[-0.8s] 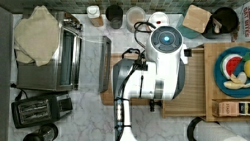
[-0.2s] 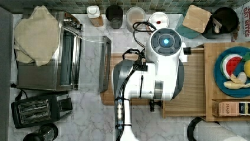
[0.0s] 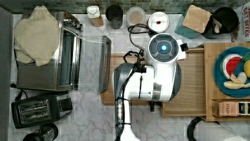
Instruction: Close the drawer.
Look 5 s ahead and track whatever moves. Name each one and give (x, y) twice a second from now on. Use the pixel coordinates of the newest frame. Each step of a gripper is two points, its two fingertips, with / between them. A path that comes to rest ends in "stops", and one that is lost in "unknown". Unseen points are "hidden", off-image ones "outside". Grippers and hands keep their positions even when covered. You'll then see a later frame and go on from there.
wooden drawer with black handle: (183, 82) (183, 82) (183, 82) (183, 82) (183, 82) (187, 82) (192, 82) (205, 82) (219, 82) (224, 82) (224, 82)
gripper: (155, 63)/(151, 60) (149, 76)/(145, 75) (146, 73)/(143, 72) (146, 77)/(143, 77) (148, 80)/(145, 80) (150, 78)/(147, 78) (158, 79)/(155, 79) (184, 80)/(181, 80) (192, 79)/(189, 79) stops

